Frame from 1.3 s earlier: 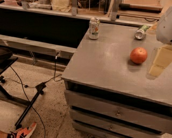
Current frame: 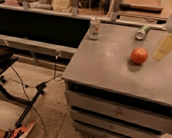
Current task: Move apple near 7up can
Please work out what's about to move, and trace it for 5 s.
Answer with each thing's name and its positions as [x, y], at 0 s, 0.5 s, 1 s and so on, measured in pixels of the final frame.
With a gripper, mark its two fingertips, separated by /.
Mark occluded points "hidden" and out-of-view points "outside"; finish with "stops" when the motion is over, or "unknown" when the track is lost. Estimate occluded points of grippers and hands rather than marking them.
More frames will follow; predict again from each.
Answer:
red apple: [139, 56] [139, 56] [139, 56] [139, 54] [137, 54] [136, 47] [134, 37] [125, 33] [117, 31] [110, 32] [106, 35]
robot gripper with yellow fingers: [155, 61]/[160, 27] [149, 62]/[153, 36] [143, 63]/[146, 44] [137, 62]/[140, 51] [134, 61]/[136, 53] [134, 55]/[135, 47] [131, 45]/[132, 36] [121, 40]/[123, 32] [113, 37]/[115, 30] [107, 38]/[108, 31] [103, 41]/[105, 34]

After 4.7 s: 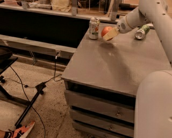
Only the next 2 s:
red apple: [108, 33] [105, 35] stops
robot gripper with yellow fingers: [104, 39]/[106, 33] [102, 41]/[104, 35] [101, 42]/[103, 36] [104, 44]/[108, 30] [116, 44]/[120, 29]

